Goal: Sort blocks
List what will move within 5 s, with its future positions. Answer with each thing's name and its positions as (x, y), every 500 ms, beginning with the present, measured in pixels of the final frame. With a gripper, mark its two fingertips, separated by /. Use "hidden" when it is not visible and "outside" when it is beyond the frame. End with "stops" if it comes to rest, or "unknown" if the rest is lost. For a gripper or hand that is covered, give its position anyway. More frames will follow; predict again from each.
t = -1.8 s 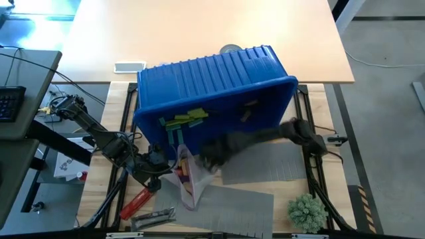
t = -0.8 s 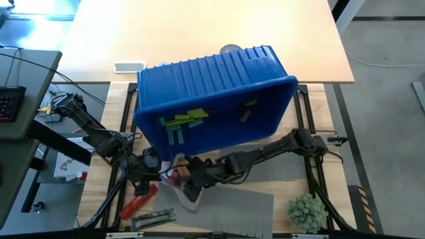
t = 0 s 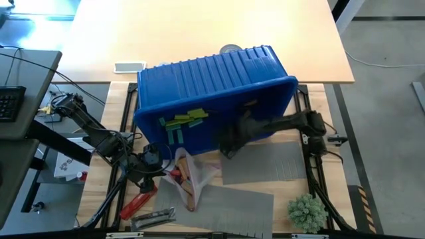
yellow wooden block: (246, 116) hidden hidden hidden hidden hidden hidden hidden (185, 160) (190, 163) (193, 165)
robot's left gripper: (166, 173)/(166, 173) (166, 172)/(166, 172) (167, 172)/(167, 172) (166, 173)/(166, 173) (166, 173)/(166, 173) (167, 172)/(167, 172) (172, 160)/(172, 160) (169, 163)/(169, 163) (167, 163)/(167, 163) (166, 164)/(166, 164) (164, 168)/(164, 168)
robot's right gripper: (235, 143)/(241, 137) (236, 123)/(243, 122) (240, 115)/(247, 116) (240, 117)/(247, 118) (240, 119)/(244, 119) (221, 127)/(225, 125) (187, 169)/(189, 166) (179, 165)/(183, 161) (182, 183)/(183, 174) (207, 167)/(209, 158) (204, 160)/(206, 152)

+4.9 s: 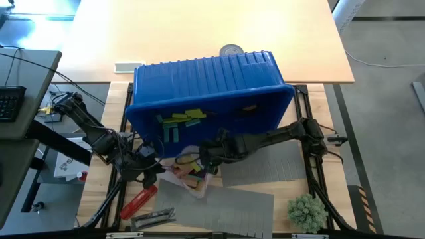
pink mesh zipper bag: (189, 172) (187, 170) (187, 169) (186, 166) (187, 168) (185, 173) (183, 181) (187, 166) (187, 166) (185, 173) (184, 174)
yellow wooden block: (195, 166) (186, 160) (187, 159) (193, 159) (191, 158) (191, 162) (191, 171) hidden hidden hidden (177, 159)
robot's left gripper: (165, 170)/(165, 170) (165, 161)/(165, 161) (165, 161)/(165, 161) (162, 167)/(162, 167) (162, 171)/(162, 171) (164, 167)/(164, 167) (163, 182)/(163, 182) (161, 172)/(161, 172) (160, 173)/(160, 173) (159, 175)/(159, 175) (157, 178)/(157, 178)
robot's right gripper: (208, 152)/(211, 144) (196, 171)/(199, 162) (191, 172)/(196, 164) (209, 150)/(215, 144) (203, 142)/(207, 135) (201, 165)/(205, 158) (198, 173)/(199, 173) (209, 149)/(209, 149) (209, 147)/(209, 146) (212, 147)/(214, 142) (217, 149)/(220, 145)

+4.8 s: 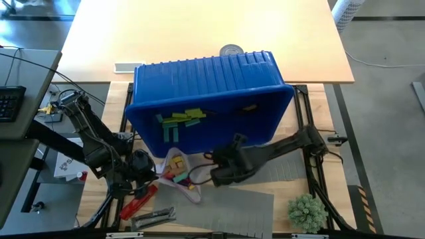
blue plastic bin: (209, 102) (209, 102) (209, 102) (209, 101) (209, 100) (209, 100) (209, 98) (212, 94) (214, 92) stops
teal wooden block: (170, 125) (170, 125) (170, 125) (170, 124) (170, 123) (170, 122) (171, 120) (174, 114) (176, 111) hidden hidden
teal wooden block: (193, 123) (193, 123) hidden hidden hidden hidden hidden hidden hidden hidden (216, 112)
robot's left gripper: (158, 177)/(158, 177) (158, 176)/(158, 176) (156, 180)/(156, 180) (159, 175)/(159, 175) (160, 174)/(160, 174) (161, 172)/(161, 172) (162, 171)/(162, 171) (162, 171)/(162, 171) (163, 169)/(163, 169) (164, 169)/(164, 169) (166, 166)/(166, 166)
robot's right gripper: (223, 148)/(225, 143) (225, 125)/(228, 123) (188, 115)/(191, 112) (190, 110)/(193, 108) (186, 115)/(189, 112) (176, 114)/(179, 112) (199, 111)/(203, 110) (184, 113)/(187, 111) (182, 113)/(185, 111) (179, 109)/(182, 108) (182, 113)/(185, 111)

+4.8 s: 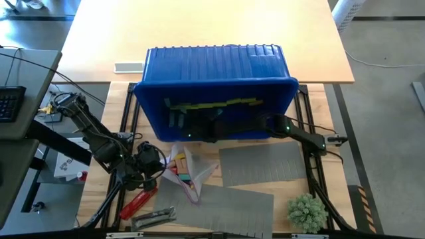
robot's left gripper: (165, 167)/(165, 167) (166, 167)/(166, 167) (167, 165)/(167, 165) (167, 166)/(167, 166) (167, 167)/(167, 167) (169, 165)/(169, 165) (170, 169)/(170, 169) (178, 171)/(178, 171) (180, 168)/(180, 168) (180, 167)/(180, 167) (177, 174)/(177, 174)
robot's right gripper: (195, 114)/(198, 112) (184, 107)/(187, 105) (184, 105)/(187, 103) (196, 112)/(199, 111) (197, 109)/(200, 107) (223, 127)/(225, 124) (240, 153)/(241, 150) (245, 154)/(248, 148) (249, 151)/(253, 143) (251, 150)/(253, 146) (219, 150)/(220, 146)

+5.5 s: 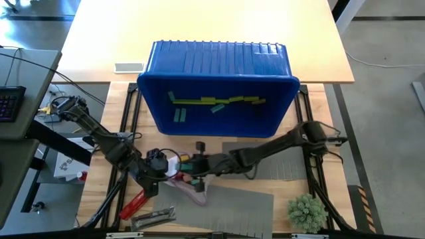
teal wooden block: (185, 167) (184, 173) (188, 179) (189, 181) (189, 181) (189, 181) (189, 181) (189, 181) (189, 181) (189, 181) hidden
robot's right gripper: (181, 169)/(181, 164) (180, 174)/(180, 164) (208, 140)/(212, 132) (213, 125)/(217, 118) (214, 106)/(219, 100) (214, 106)/(220, 102) (215, 117)/(220, 112) (214, 124)/(218, 118) (215, 124)/(221, 119) (213, 124)/(216, 122) (207, 135)/(208, 132)

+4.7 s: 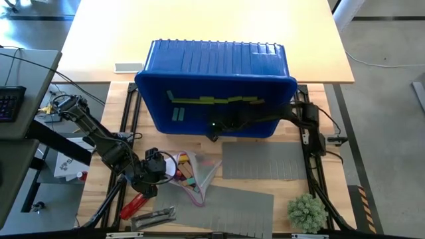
blue plastic bin: (216, 88) (216, 88) (216, 88) (216, 88) (216, 88) (216, 88) (216, 88) (217, 87) (227, 87) stops
robot's right gripper: (214, 125)/(216, 123) (199, 156)/(201, 152) (183, 180)/(183, 175) (180, 177)/(182, 169) (190, 148)/(195, 138) (193, 123)/(197, 115) (172, 122)/(175, 114) (172, 110)/(176, 103) (179, 120)/(183, 113) (182, 115)/(186, 107) (190, 120)/(194, 112)

